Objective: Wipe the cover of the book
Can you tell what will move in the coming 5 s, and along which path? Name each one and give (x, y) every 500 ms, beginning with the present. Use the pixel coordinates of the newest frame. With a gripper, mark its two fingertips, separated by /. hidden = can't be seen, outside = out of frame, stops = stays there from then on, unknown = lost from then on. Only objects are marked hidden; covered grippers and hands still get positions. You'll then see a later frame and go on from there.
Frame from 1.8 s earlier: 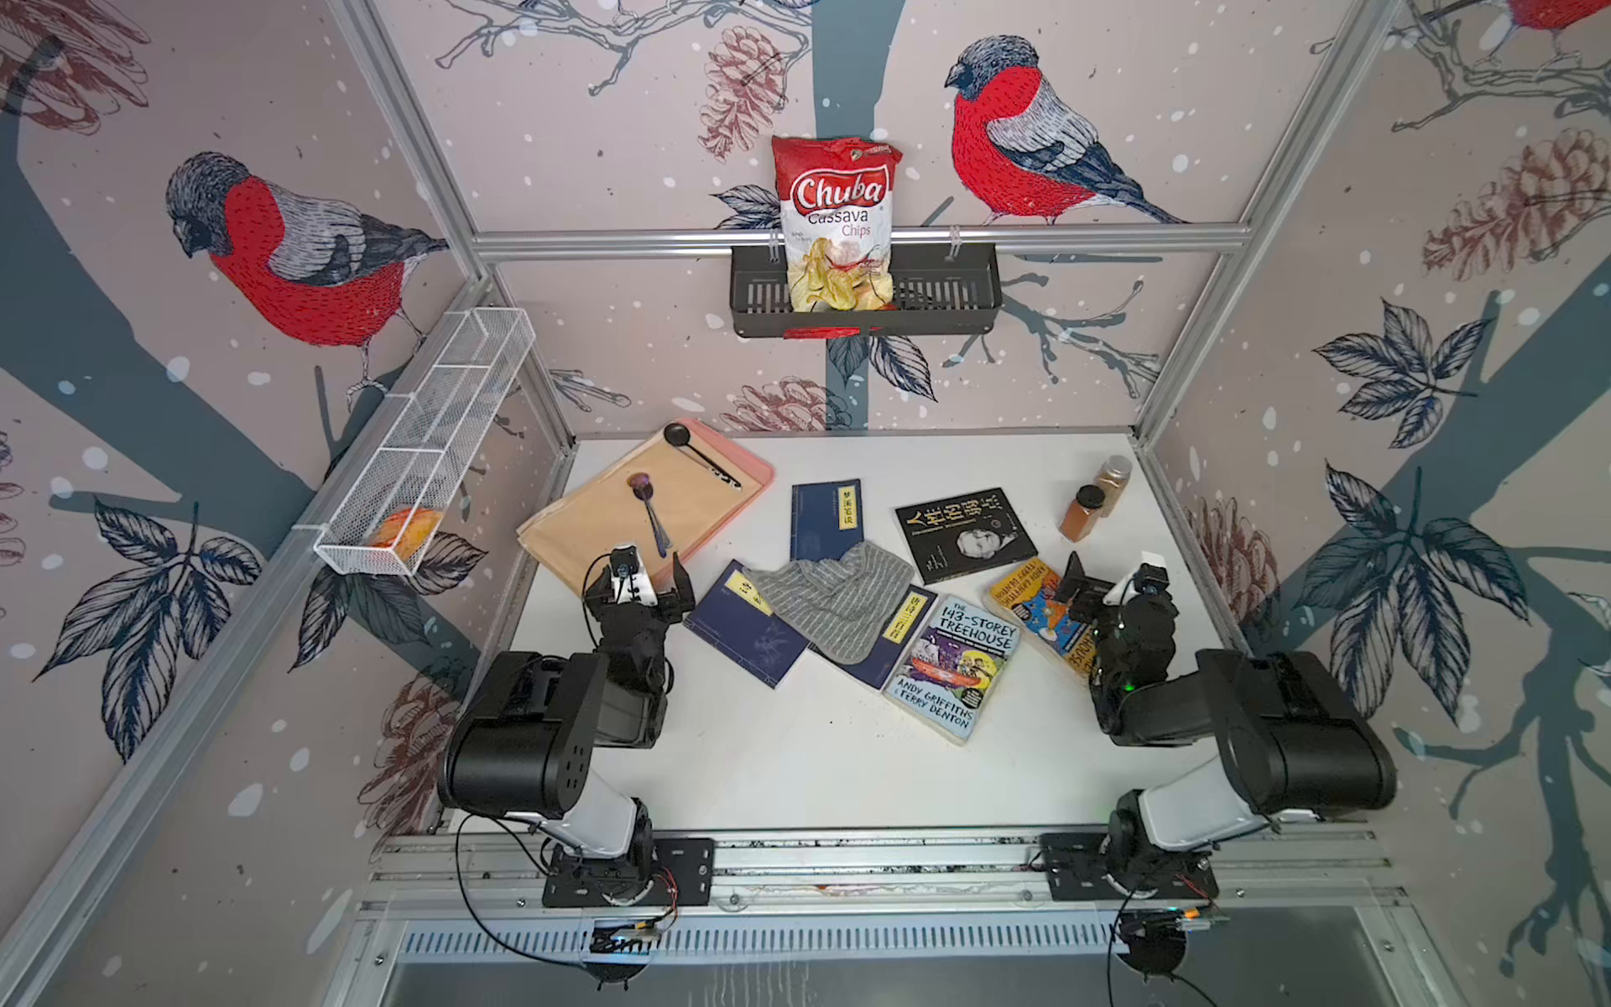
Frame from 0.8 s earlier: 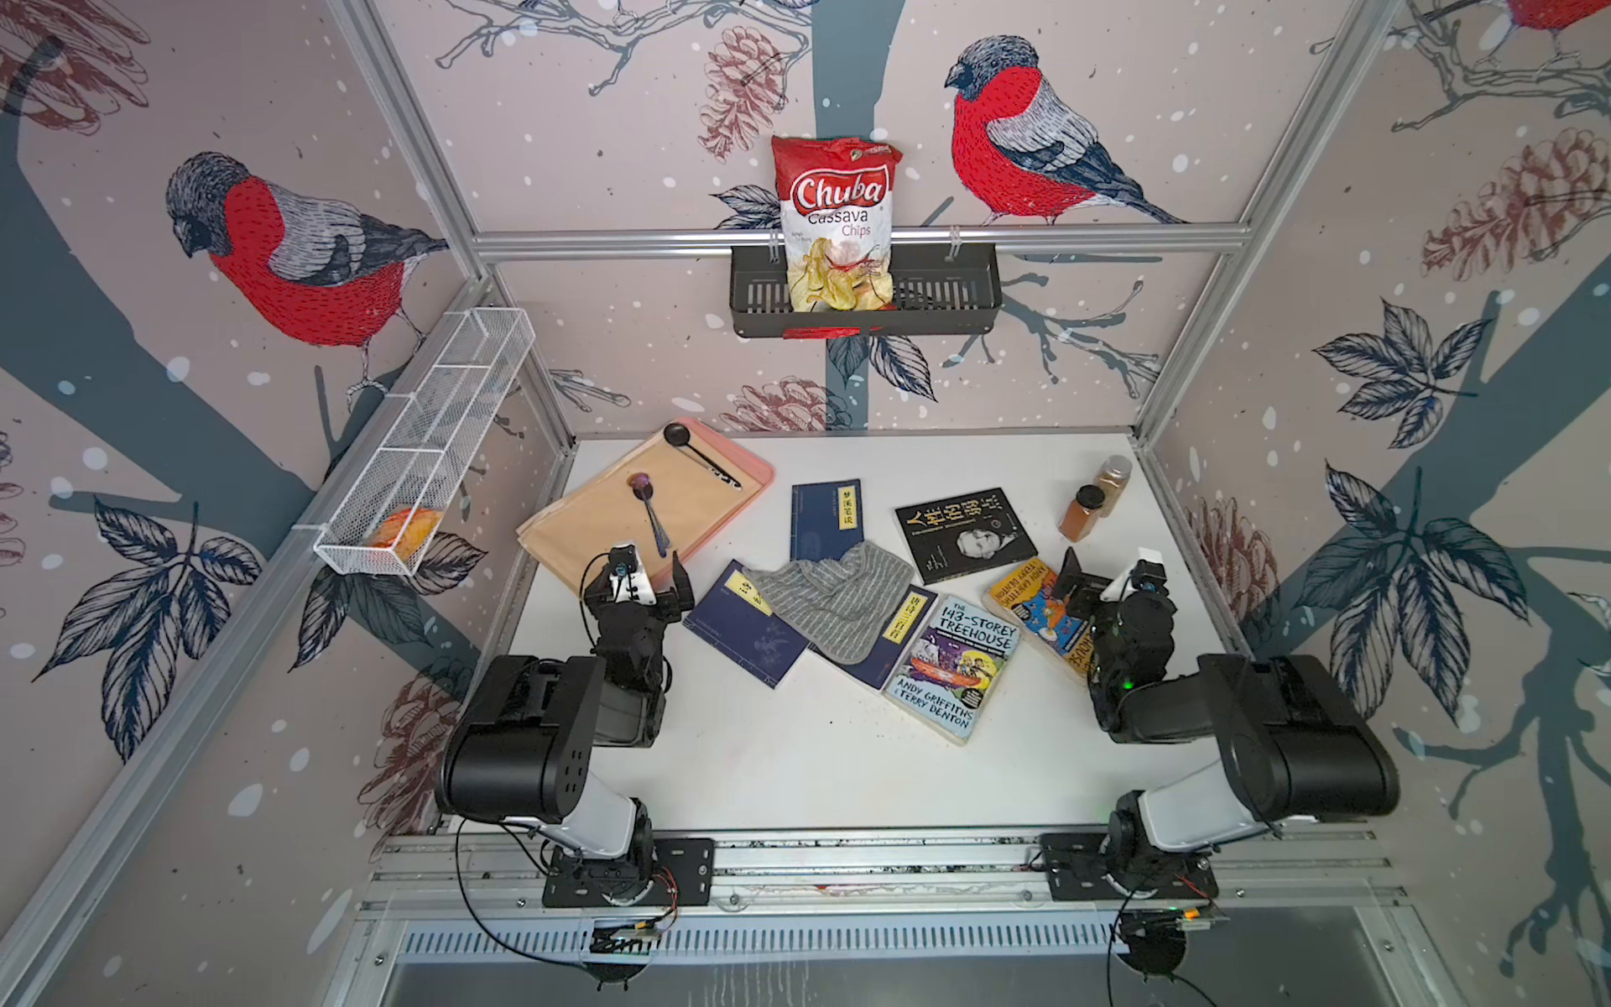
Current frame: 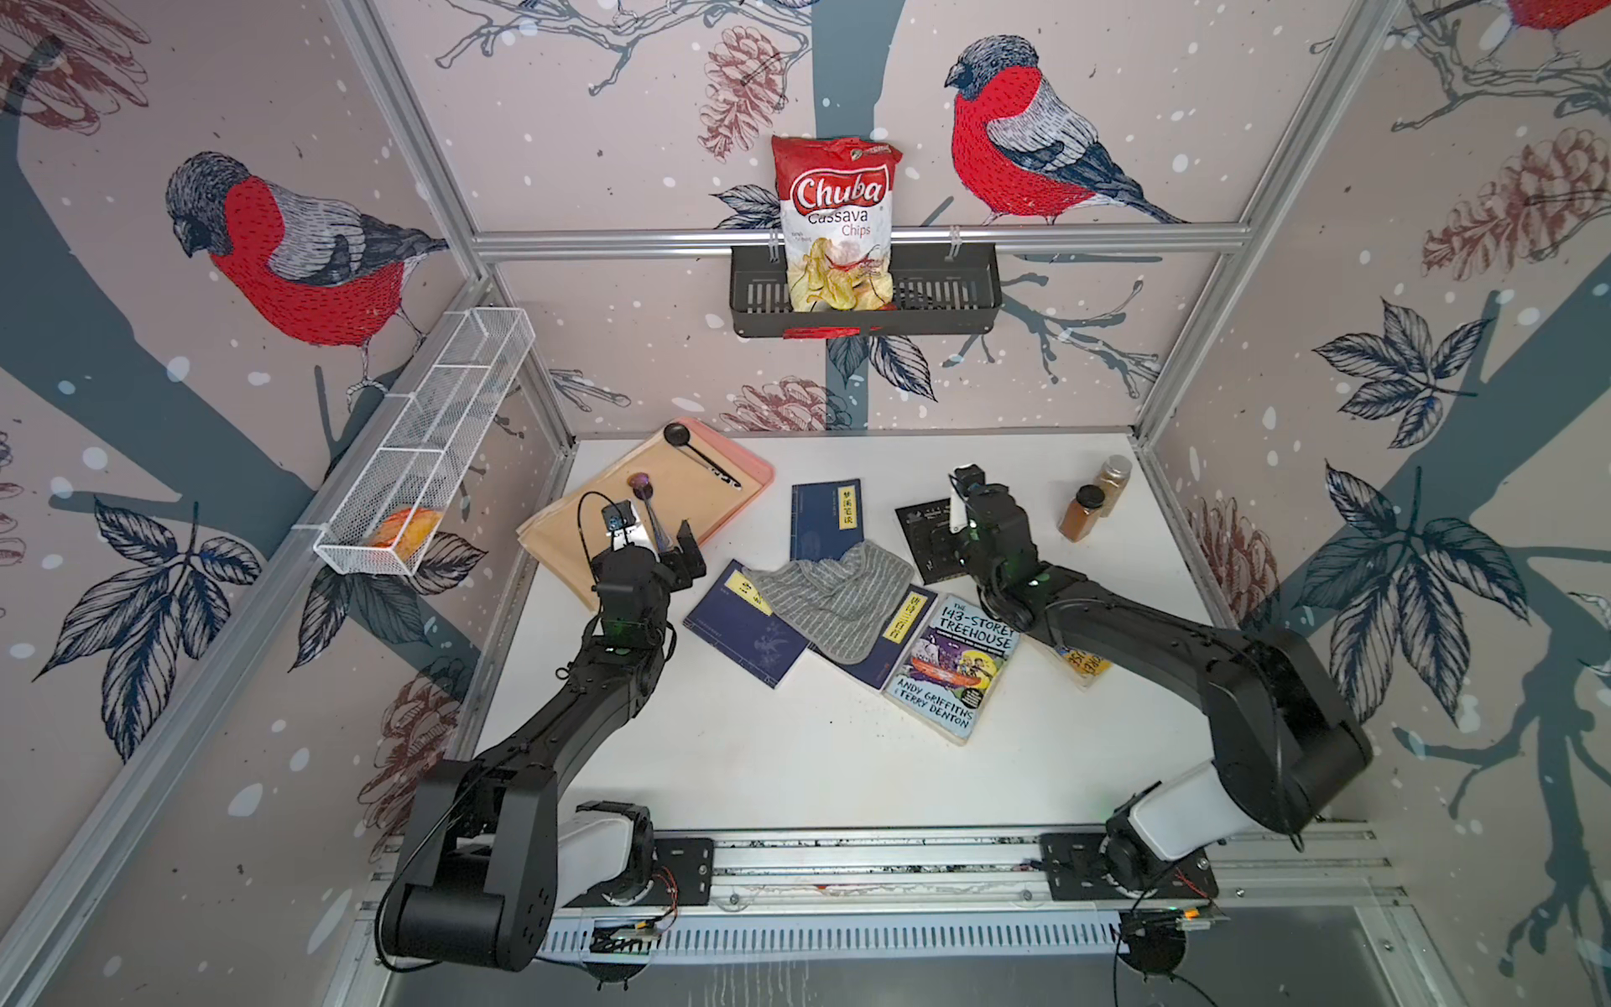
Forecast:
grey striped cloth: (838, 599) (838, 599) (837, 600) (838, 600) (846, 589) (855, 578) (859, 599) (862, 632) stops
robot's left gripper: (623, 540)/(682, 525) (639, 550)/(698, 538) (642, 553)/(701, 541) (646, 555)/(703, 543) (650, 556)/(706, 545) (664, 564)/(712, 555) (727, 564)/(766, 565) (773, 584)/(804, 587) (808, 590)/(836, 593) (825, 603)/(847, 603) (851, 620)/(858, 620)
robot's right gripper: (913, 516)/(970, 501) (836, 579)/(885, 555) (819, 605)/(865, 580) (827, 596)/(862, 577) (847, 579)/(856, 575) (852, 555)/(854, 554) (894, 580)/(898, 578) (865, 631)/(878, 625) (864, 637)/(901, 617) (904, 648)/(930, 642) (896, 645)/(906, 644)

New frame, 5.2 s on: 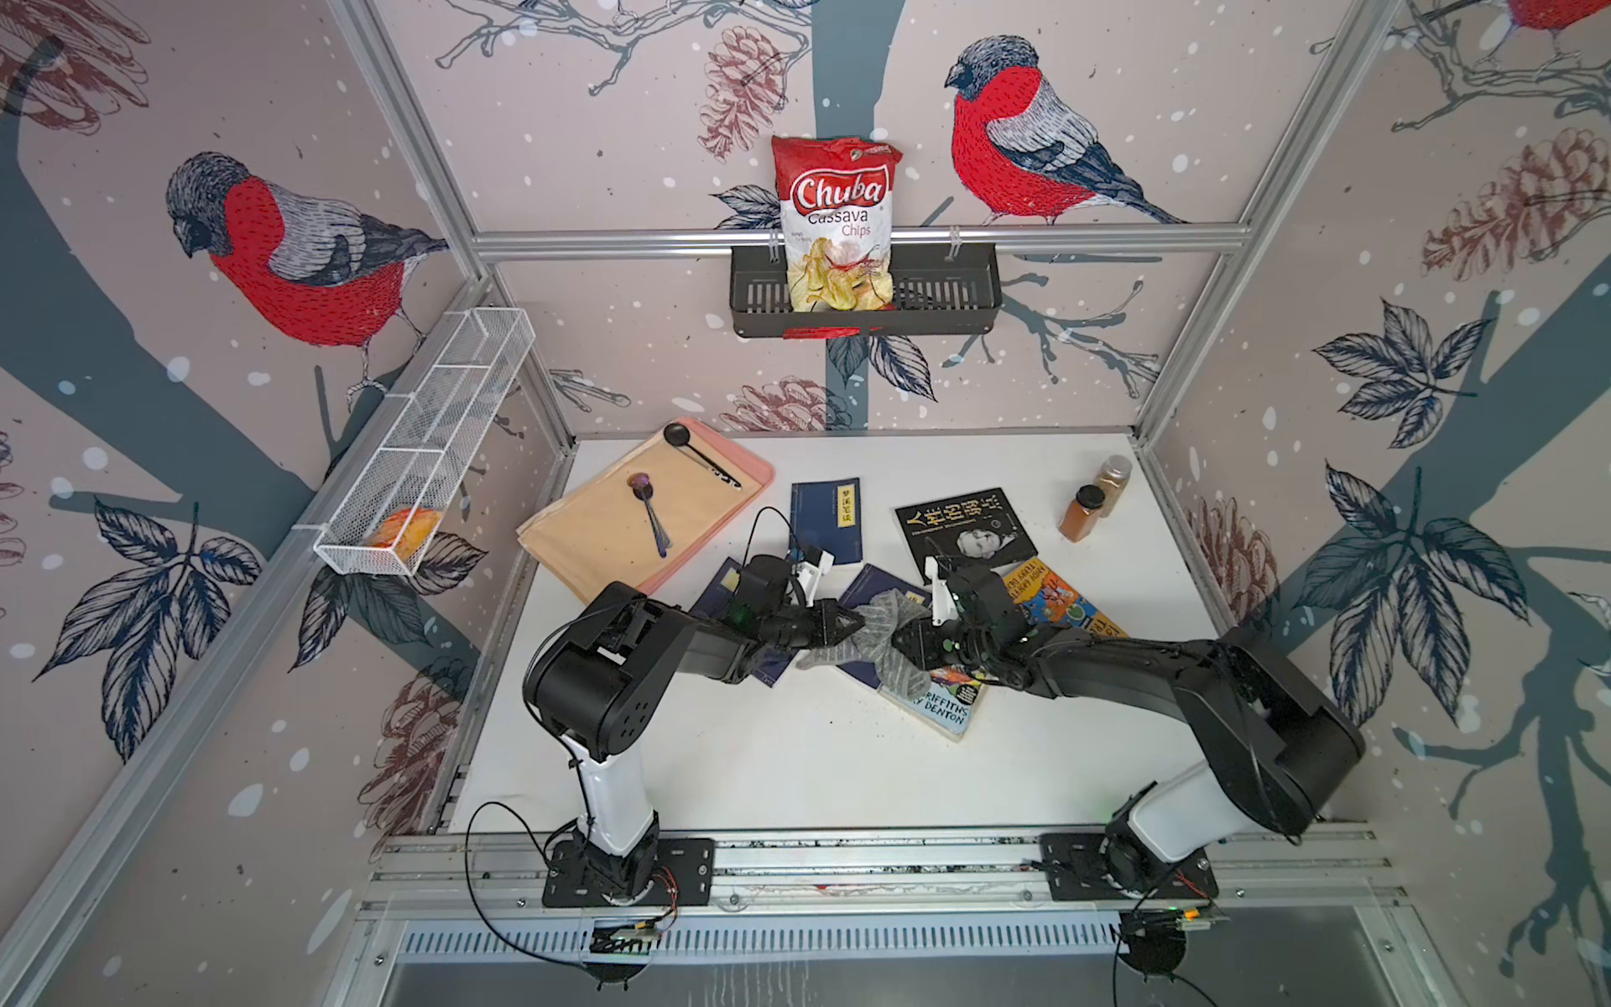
grey striped cloth: (871, 639) (889, 616) (895, 618) (876, 621) (867, 619) (860, 618) (861, 610) (871, 604) (867, 602) (858, 596) (851, 581)
robot's left gripper: (861, 621)/(864, 621) (889, 602)/(890, 602) (885, 593)/(887, 593) (837, 588)/(855, 588) (817, 591)/(837, 591) (819, 608)/(832, 608) (837, 614)/(840, 614) (866, 632)/(866, 632) (864, 636)/(865, 636) (845, 623)/(863, 627) (760, 602)/(786, 599)
robot's right gripper: (891, 640)/(900, 638) (885, 609)/(894, 607) (887, 595)/(896, 592) (871, 587)/(879, 586) (863, 581)/(900, 574) (849, 628)/(880, 613) (884, 619)/(884, 619) (863, 605)/(883, 600) (847, 611)/(872, 606) (852, 611)/(859, 610) (862, 595)/(865, 594)

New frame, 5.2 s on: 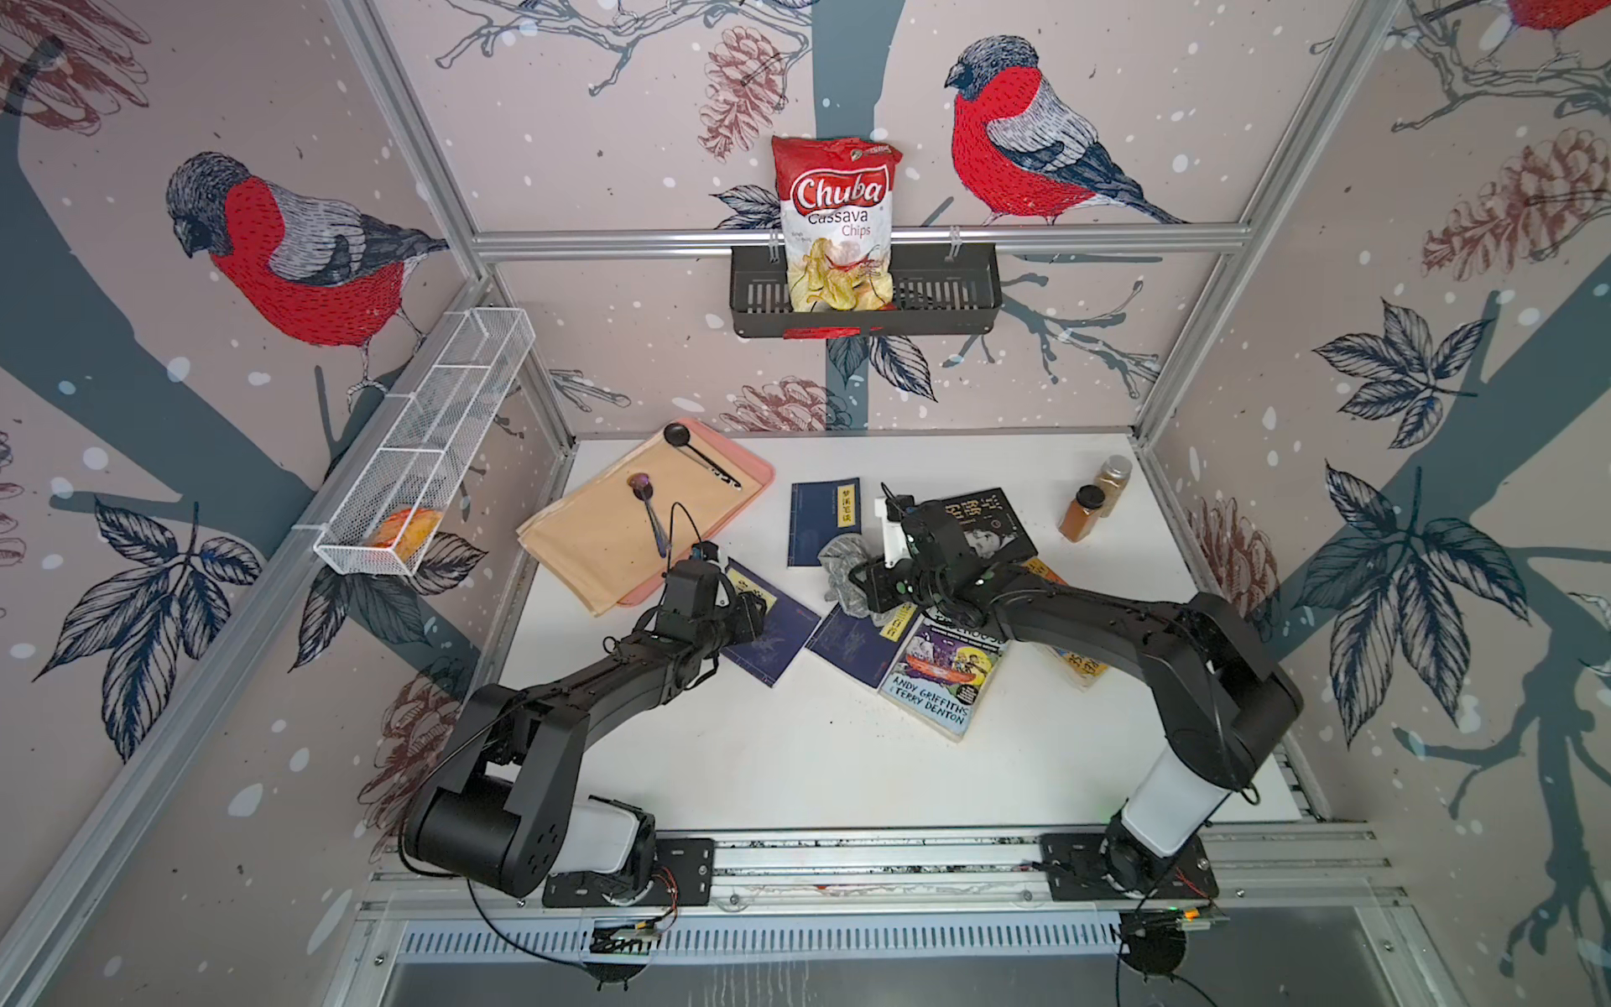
grey striped cloth: (848, 574) (803, 577) (804, 613) (804, 628) (786, 596) (783, 603) (784, 615) (778, 629) stops
robot's left gripper: (737, 609)/(763, 604) (684, 619)/(709, 606) (695, 605)/(719, 592) (704, 606)/(724, 598) (718, 580)/(719, 580) stops
robot's right gripper: (850, 574)/(852, 573) (804, 577)/(806, 576) (799, 613)/(801, 612) (800, 634)/(802, 632) (777, 581)/(780, 579) (778, 609)/(780, 608) (776, 621)/(778, 620) (775, 626)/(778, 625) (772, 644)/(775, 643) (764, 589)/(767, 588) (764, 642)/(767, 641)

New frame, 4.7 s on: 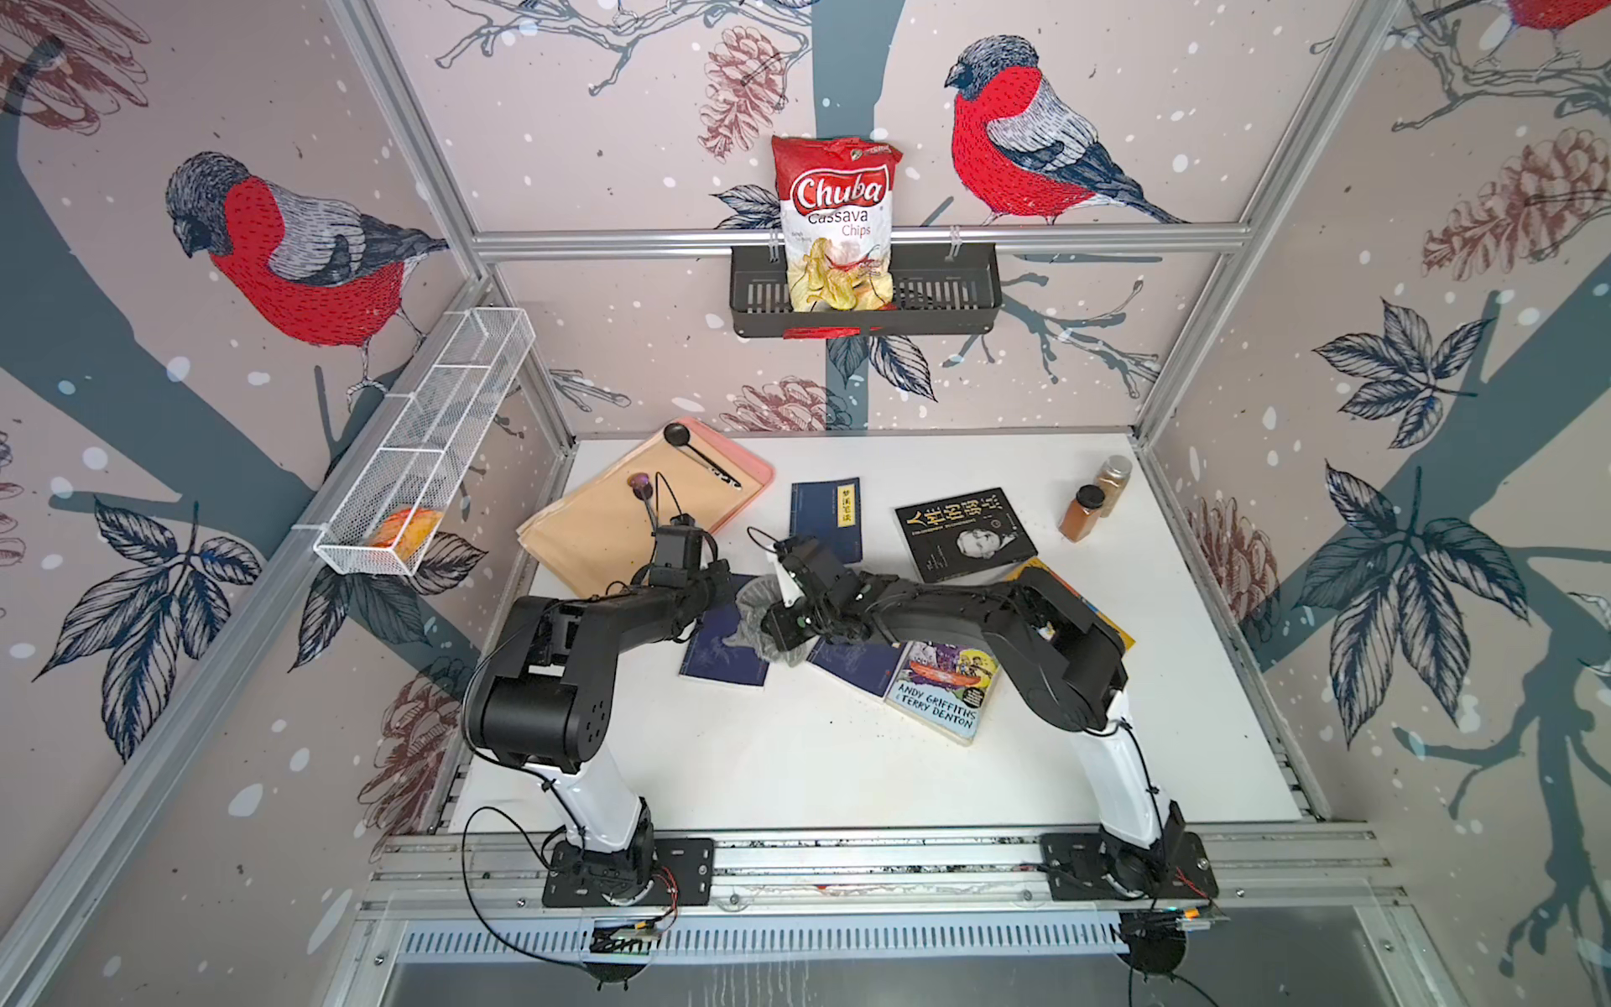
grey striped cloth: (770, 622) (767, 619) (777, 583) (791, 603) (778, 587) (770, 598) (766, 611) (762, 592) (749, 619) (742, 638) (746, 616)
robot's right gripper: (762, 626)/(765, 624) (765, 617)/(767, 616) (775, 577)/(777, 576) (794, 612)/(796, 611) (779, 610)/(782, 609) (772, 625)/(775, 624) (758, 577)/(761, 576) (759, 643)/(761, 642) (750, 621)/(752, 620) (732, 603)/(735, 603) (723, 634)/(725, 633)

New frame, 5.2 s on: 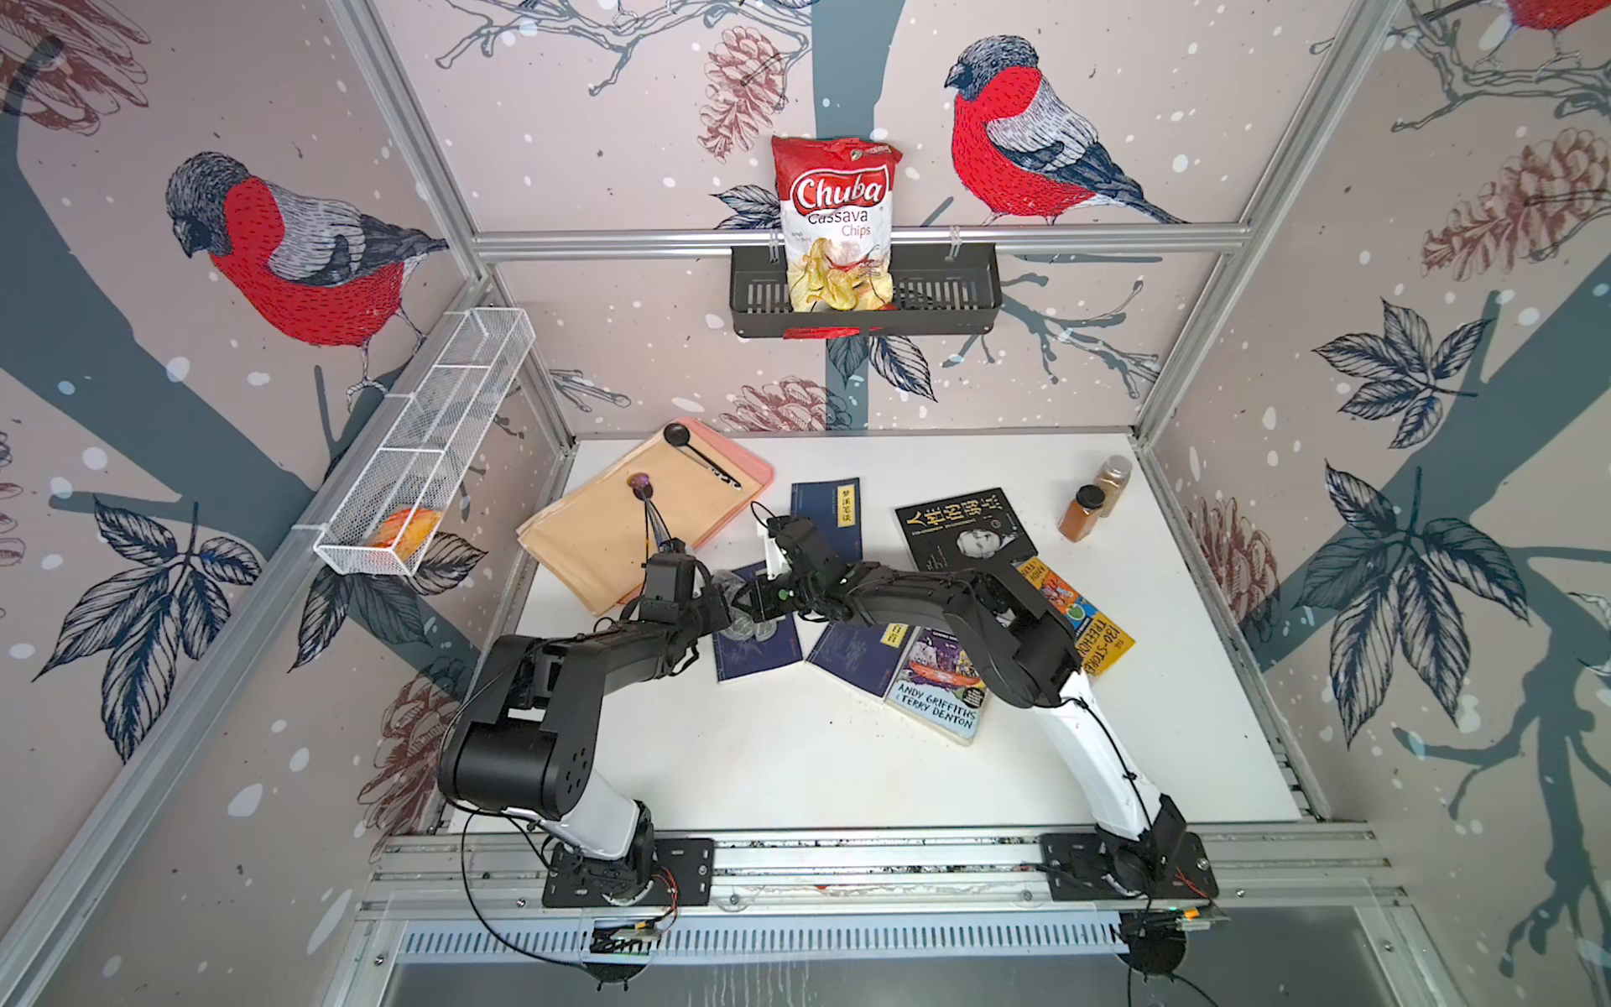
grey striped cloth: (748, 607) (745, 617) (742, 603) (745, 599) (762, 620) (759, 599) (758, 617) (771, 604) (764, 619) (767, 602) (789, 589)
robot's left gripper: (716, 606)/(716, 606) (716, 606)/(717, 606) (722, 607)/(723, 606) (723, 610)/(724, 610) (722, 611)/(723, 611) (719, 615)/(720, 615) (713, 629)/(714, 628) (701, 636)/(702, 635) (707, 636)/(708, 636) stops
robot's right gripper: (733, 604)/(735, 603) (730, 618)/(732, 617) (722, 582)/(724, 581) (739, 613)/(741, 612) (756, 616)/(758, 615) (756, 605)/(758, 604) (746, 614)/(749, 612) (767, 601)/(769, 600) (761, 618)/(763, 617) (738, 615)/(741, 614) (763, 592)/(765, 591)

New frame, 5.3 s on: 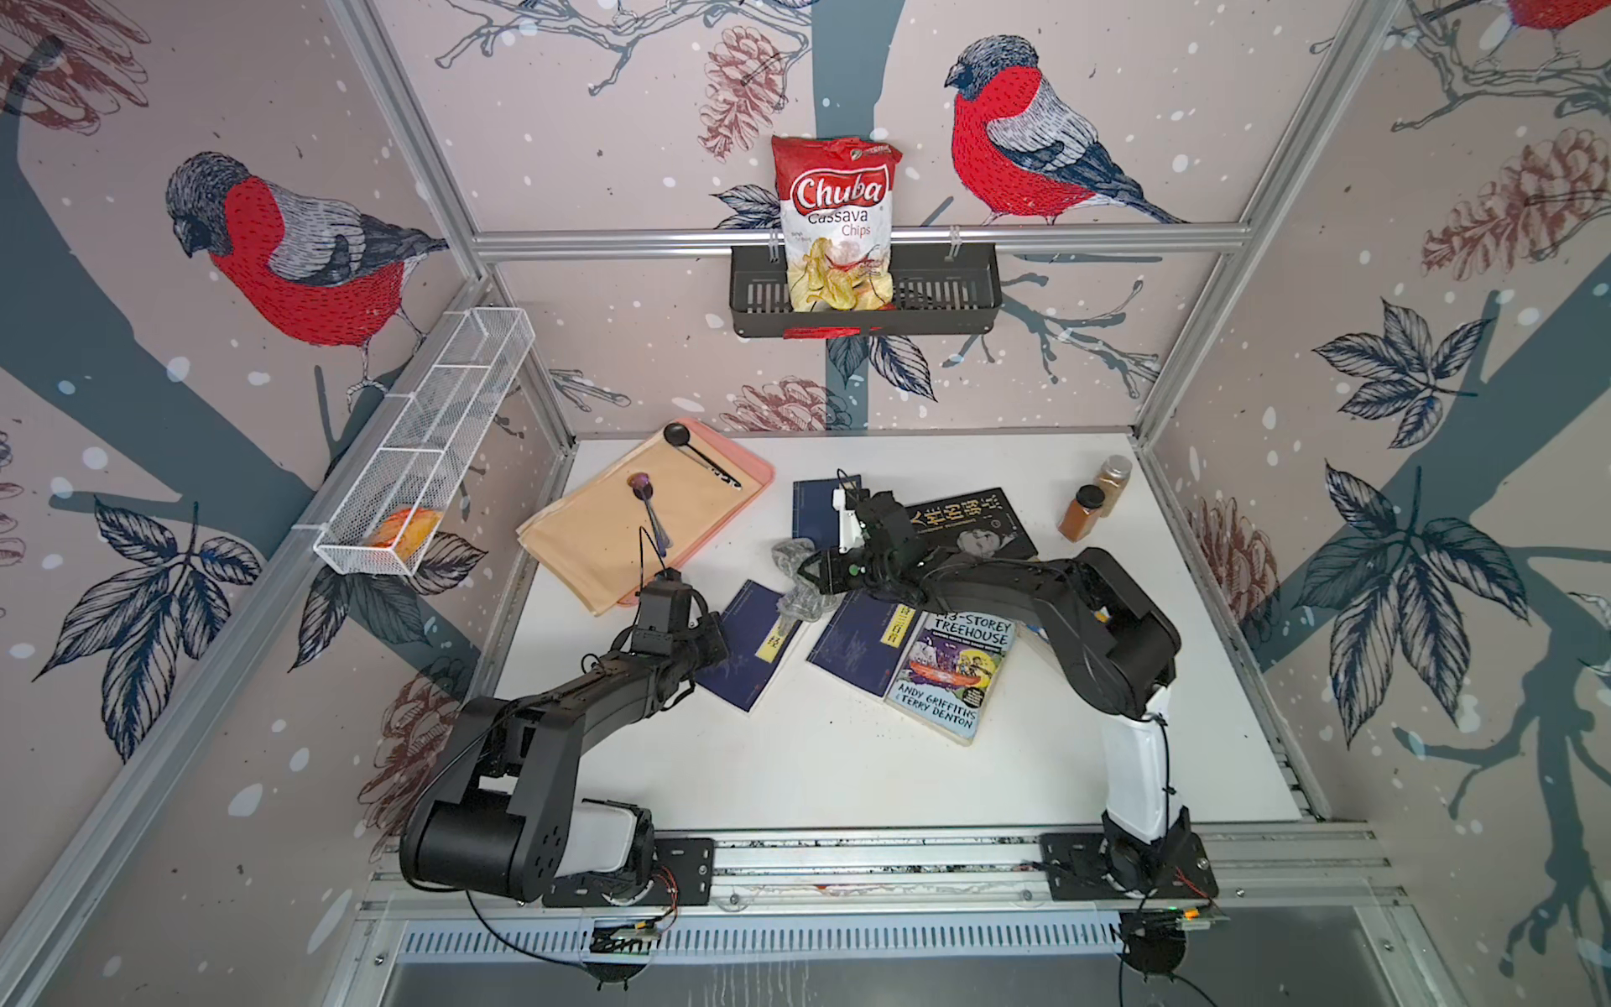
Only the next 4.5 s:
grey striped cloth: (803, 582) (791, 613) (828, 596) (846, 597) (856, 607) (850, 613) (848, 621) (848, 626) (849, 637) (858, 644)
robot's left gripper: (717, 634)/(718, 634) (724, 607)/(725, 606) (751, 610)/(752, 610) (811, 614)/(812, 614) (806, 637)/(807, 637) (799, 630)/(800, 630) (810, 615)/(810, 615) stops
robot's right gripper: (797, 570)/(799, 570) (796, 624)/(798, 624) (804, 584)/(806, 583) (894, 598)/(897, 598) (850, 597)/(853, 596) (841, 611)/(844, 610) (841, 613)/(844, 612) (848, 647)/(850, 646) (843, 607)/(845, 607) (858, 662)/(861, 661)

